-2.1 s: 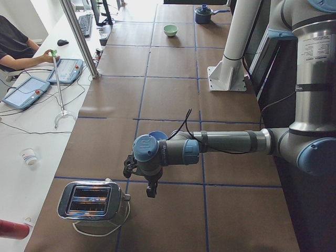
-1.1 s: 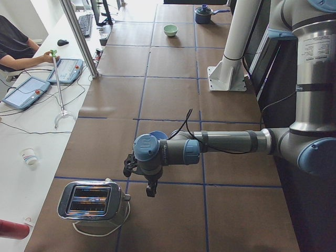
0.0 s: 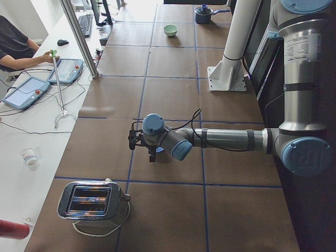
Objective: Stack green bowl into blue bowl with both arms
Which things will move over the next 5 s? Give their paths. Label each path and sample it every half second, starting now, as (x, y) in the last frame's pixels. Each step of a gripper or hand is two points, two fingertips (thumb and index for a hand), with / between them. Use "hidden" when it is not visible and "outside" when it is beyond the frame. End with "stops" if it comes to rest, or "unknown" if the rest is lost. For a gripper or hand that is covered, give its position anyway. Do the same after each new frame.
blue bowl: (157, 141) (156, 141) (157, 141) (158, 136) (156, 115) (160, 92) (163, 71) (163, 72) stops
robot's left gripper: (152, 158)/(152, 142) (155, 161)/(154, 146) (159, 160)/(159, 148) (163, 149)/(163, 148) (158, 124)/(158, 123) (160, 85)/(160, 84) (167, 78)/(166, 77) (167, 81)/(167, 80) (165, 82)/(162, 73) (167, 85)/(165, 75) (166, 92)/(164, 81)
robot's right gripper: (168, 2)/outside (167, 2)/outside (167, 2)/outside (167, 2)/outside (167, 2)/outside (167, 2)/outside (167, 2)/outside (167, 2)/outside (168, 3)/outside (165, 11)/(165, 8) (169, 22)/(169, 20)

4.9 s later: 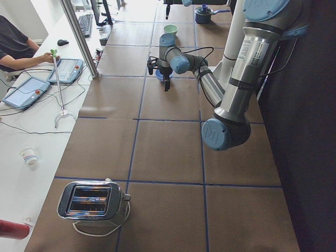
green bowl: (170, 30) (170, 30) (169, 30) (166, 28) (162, 27) (159, 28) (158, 39) (161, 52) (165, 63) (165, 68) (164, 72)
robot's left gripper: (166, 91)/(165, 80) (166, 93)/(164, 82) (166, 94)/(164, 83) (166, 95)/(164, 84) (166, 97)/(164, 86) (164, 100)/(162, 90) (159, 109)/(158, 98) (152, 126)/(154, 115) (151, 132)/(153, 121) (151, 134)/(154, 122) (151, 135)/(154, 124)
robot's right gripper: (168, 21)/(168, 18) (172, 27)/(173, 24) (173, 29)/(173, 26) (172, 29)/(173, 28) (168, 25)/(168, 25) (161, 27)/(161, 27) (159, 39)/(159, 39) (165, 55)/(165, 55) (167, 62)/(167, 62) (165, 64)/(165, 64) (161, 63)/(163, 62)

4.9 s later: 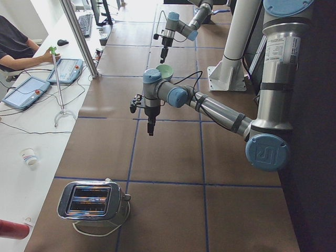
hand on the right: (55, 54)/(60, 55) (55, 54)/(60, 55) (54, 53)/(59, 54) (54, 52)/(58, 52) (53, 51)/(57, 50) (53, 51)/(56, 49) (53, 50)/(55, 49) (53, 51)/(56, 49) (53, 52)/(57, 50) stops
robot's left gripper: (151, 135)/(154, 124) (151, 140)/(154, 128) (147, 158)/(152, 143) (146, 181)/(150, 163) (152, 186)/(154, 168) stops
robot's right gripper: (162, 64)/(163, 63) (156, 54)/(159, 54) (153, 40)/(154, 37) (156, 27)/(155, 23) (163, 17)/(161, 14) (167, 11)/(166, 8) (165, 6)/(165, 3) (166, 3)/outside stops

